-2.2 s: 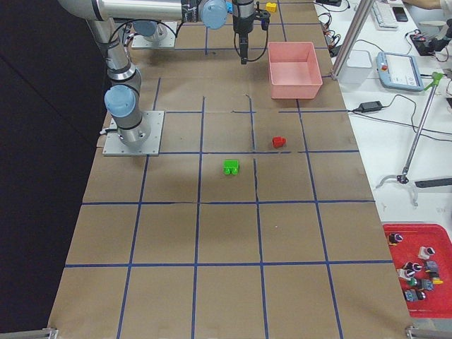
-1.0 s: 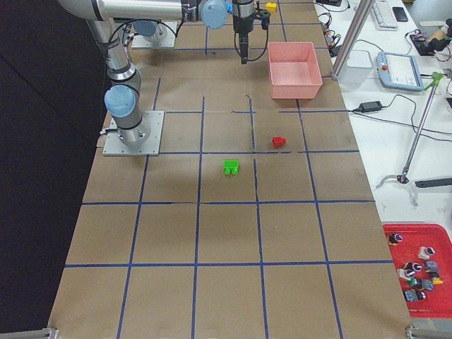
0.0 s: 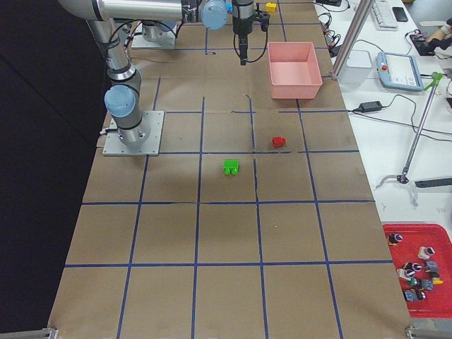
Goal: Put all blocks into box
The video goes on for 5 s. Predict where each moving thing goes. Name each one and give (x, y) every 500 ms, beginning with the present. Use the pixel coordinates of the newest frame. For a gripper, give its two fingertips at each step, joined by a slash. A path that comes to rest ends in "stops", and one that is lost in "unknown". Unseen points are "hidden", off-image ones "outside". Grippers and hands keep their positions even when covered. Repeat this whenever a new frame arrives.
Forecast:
robot's left gripper: outside outside outside outside/(230, 3) (237, 5)/(229, 10) (236, 7)/(228, 11) (236, 9)/(229, 13) (235, 9)/(229, 13) (235, 4)/(230, 8) outside outside
robot's right gripper: (243, 53)/(243, 65) (246, 60)/(247, 73) (246, 89)/(248, 105) (242, 118)/(246, 134) (232, 136)/(228, 153) (227, 141)/(224, 159) (232, 150)/(233, 167) (231, 156)/(232, 173) (229, 158)/(230, 174) stops

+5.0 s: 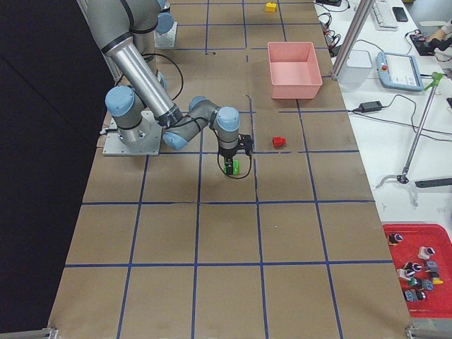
green block: (231, 167) (231, 167) (234, 166) (240, 163) (263, 134) (287, 103) (309, 71) (303, 67) (295, 70) (291, 71) (290, 71)
blue block: hidden hidden hidden (285, 24) hidden hidden (287, 60) stops
robot's left gripper: outside outside outside/(287, 5) (287, 24)/(290, 29) (288, 40)/(291, 45) (289, 42)/(293, 50) (292, 27)/(298, 35) outside/(292, 8) outside outside outside
robot's right gripper: (227, 158)/(228, 175) (225, 160)/(227, 177) (226, 166)/(226, 175) (235, 169)/(236, 170) (249, 163)/(249, 164) (288, 126)/(289, 126) (309, 78)/(310, 78) (307, 56)/(308, 57) (298, 53)/(305, 56) (293, 53)/(309, 60) (297, 68)/(310, 79)

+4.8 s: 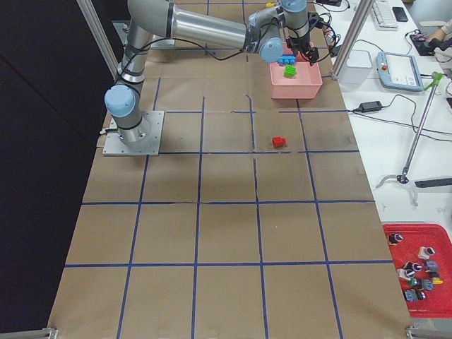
red block: (279, 142) (279, 142) (279, 142) (279, 142) (279, 142) (280, 139) (283, 131) (287, 101) (291, 72) (294, 56) hidden
robot's left gripper: outside outside/(272, 2) (276, 6)/(272, 12) (274, 7)/(270, 12) (273, 8)/(270, 12) (275, 2)/(272, 6) outside outside (285, 18)/(289, 23) (285, 39)/(290, 44) (285, 39)/(293, 46)
robot's right gripper: (297, 58)/(311, 67) (293, 84)/(301, 97) (287, 112)/(291, 126) (282, 130)/(286, 143) (274, 134)/(278, 148) (274, 137)/(278, 148) (280, 134)/(282, 140) (290, 100)/(293, 106) (292, 64)/(295, 68) (289, 57)/(294, 62) (288, 57)/(297, 68)

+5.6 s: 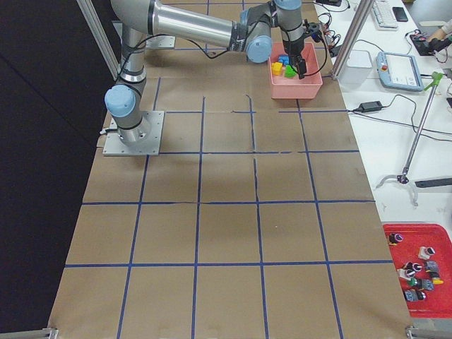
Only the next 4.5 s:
robot's left gripper: (282, 15)/(291, 22) outside/(271, 3) outside outside outside outside stops
robot's right gripper: (294, 66)/(301, 79) (263, 54)/(268, 69) (235, 46)/(239, 60) (227, 50)/(230, 64) (233, 45)/(236, 59) stops

